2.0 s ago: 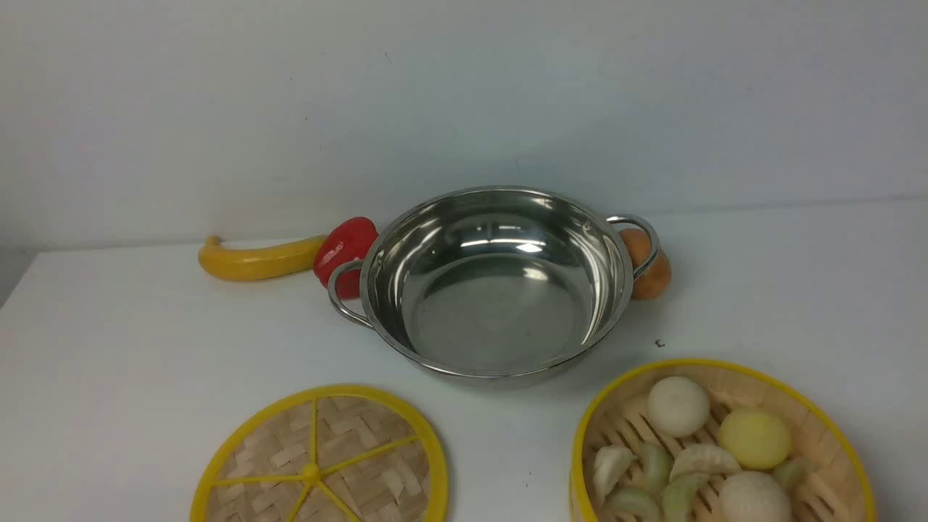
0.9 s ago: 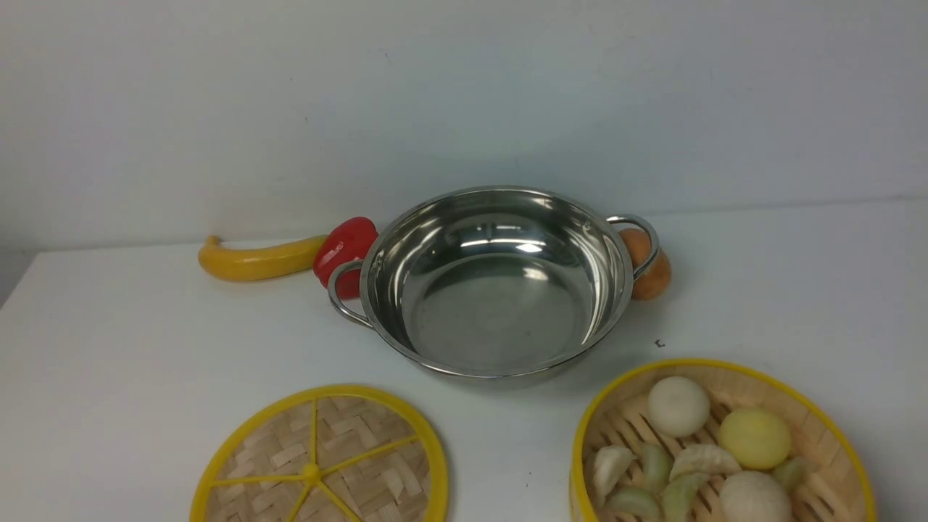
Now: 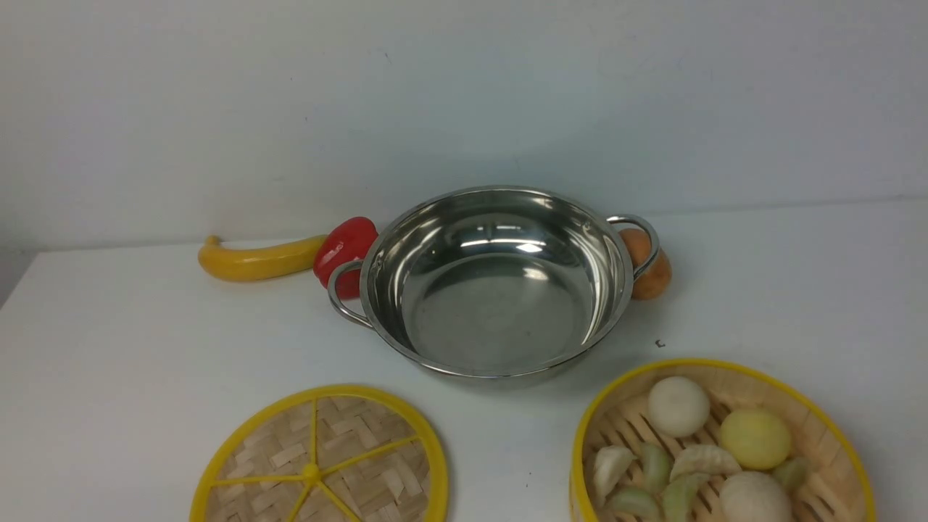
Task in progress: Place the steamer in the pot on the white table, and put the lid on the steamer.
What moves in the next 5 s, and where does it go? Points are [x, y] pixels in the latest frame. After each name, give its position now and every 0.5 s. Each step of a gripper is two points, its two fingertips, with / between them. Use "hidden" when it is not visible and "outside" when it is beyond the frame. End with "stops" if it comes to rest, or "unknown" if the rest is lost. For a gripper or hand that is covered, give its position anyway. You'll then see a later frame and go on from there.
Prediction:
bamboo steamer with dumplings: [722, 458] [722, 458] [722, 458] [722, 458] [722, 458] [722, 458] [722, 458] [726, 460] [739, 464] [757, 442] [724, 368]
robot's right gripper: outside outside outside outside [920, 461]/outside [843, 479]/[887, 468] [832, 493]/[875, 483] [831, 495]/[866, 487] [851, 486]/[859, 484] [854, 434]/[862, 431] [840, 274]/[848, 271]

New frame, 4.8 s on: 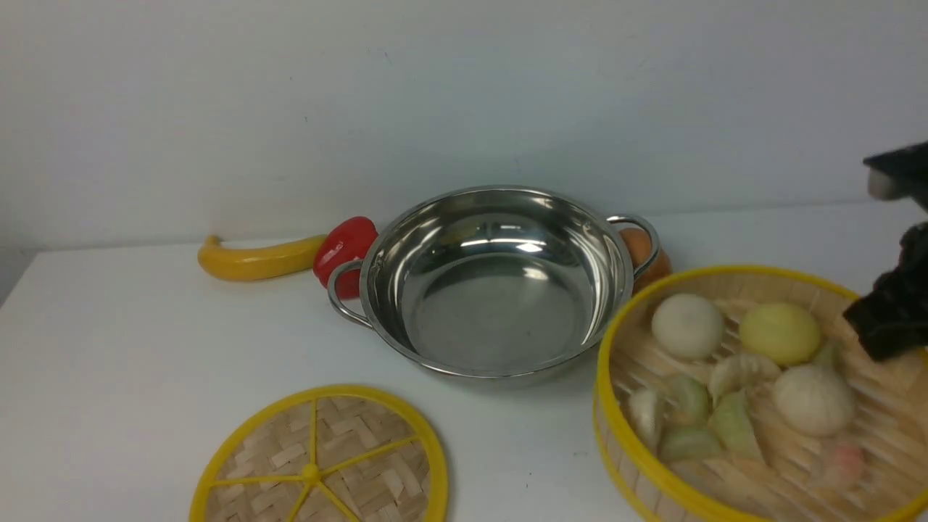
bamboo steamer with dumplings: [768, 406] [657, 312] [546, 218] [514, 239] [512, 258] [508, 268] [503, 276] stops
robot's right gripper: [872, 354]/[880, 351] [740, 183]/[747, 181] [618, 152]/[624, 150] [584, 203]/[589, 201] [580, 219]/[585, 217] [573, 222]/[584, 218] [560, 206]/[583, 198] outside outside outside outside

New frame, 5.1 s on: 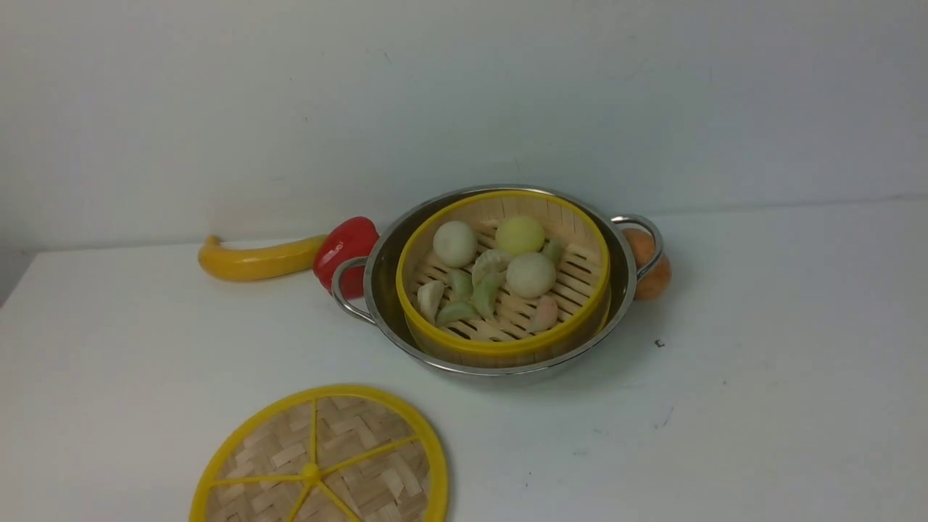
robot's left gripper: outside outside outside outside outside outside outside outside [119, 409]/[154, 410] [220, 420]/[267, 429] [297, 460]/[338, 466]

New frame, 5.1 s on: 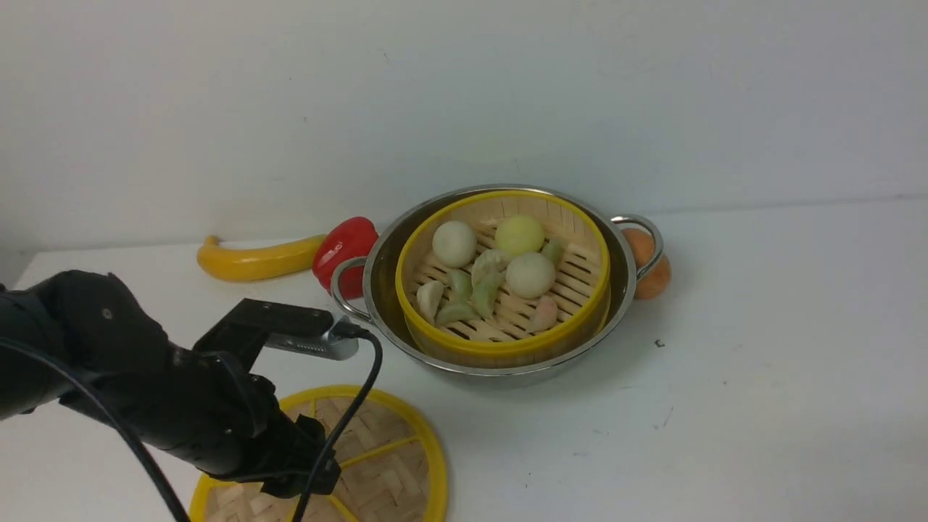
yellow-rimmed woven lid: [320, 467] [325, 465] [310, 461] [267, 457] [271, 327] [367, 219] [439, 219] [468, 245] [493, 256] [503, 250] [502, 254]
robot's left gripper: [298, 465]/[341, 473] [299, 476]/[343, 477] [320, 470]/[332, 471] [286, 494]/[298, 495] [232, 313]/[247, 315] [353, 177]/[365, 180] [468, 195]/[478, 200] [481, 221]/[491, 226] [499, 226]/[508, 231] stops

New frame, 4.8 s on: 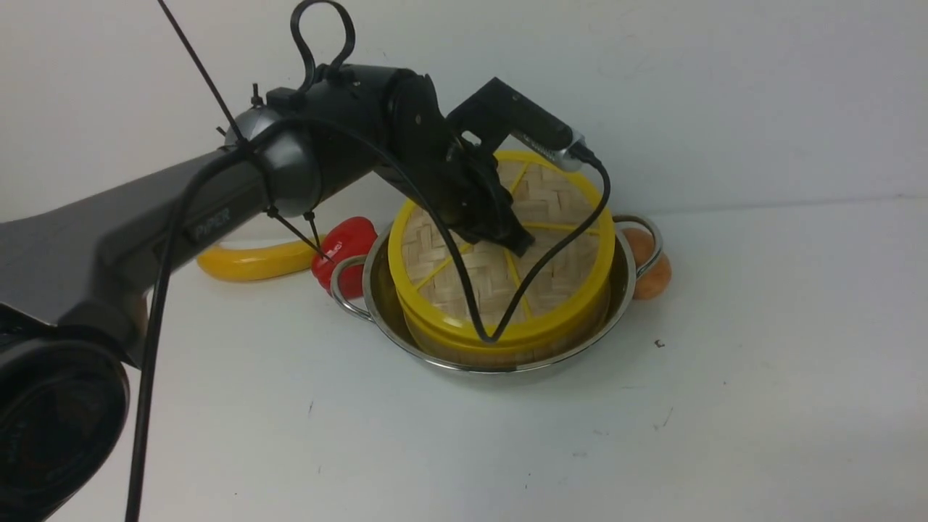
robot's left gripper: [500, 222]/[509, 228] [502, 229]/[512, 235] [489, 214]/[528, 239] [492, 225]/[532, 249] [479, 171]/[523, 197] [448, 182]/[471, 198] [436, 214]/[447, 222] [418, 212]/[440, 228] [428, 209]/[452, 224] [407, 226]/[430, 242] [402, 210]/[426, 225]

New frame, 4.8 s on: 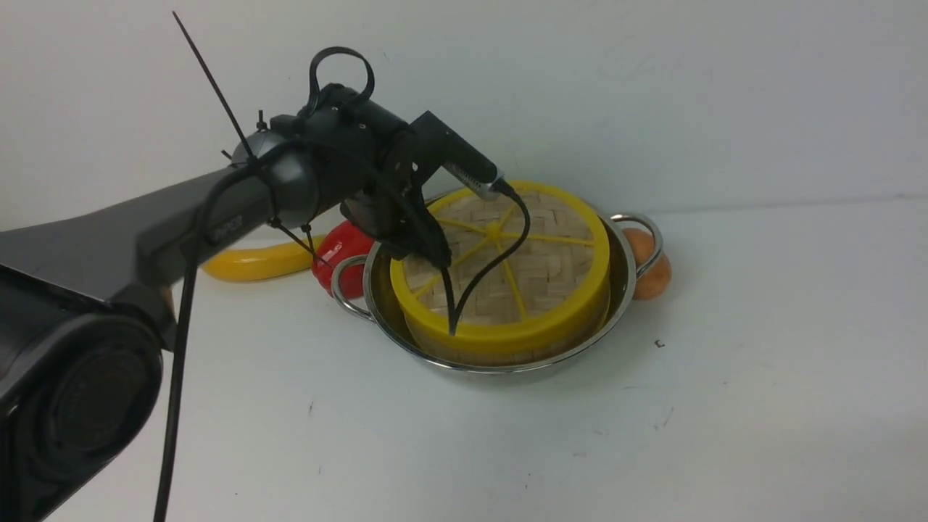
robot's left gripper: [394, 233]/[417, 248] [412, 181]/[438, 195] [456, 178]/[482, 191] [463, 178]/[489, 190] [448, 102]/[478, 114] [432, 94]/[461, 108] [302, 27]/[346, 33] outside outside outside outside

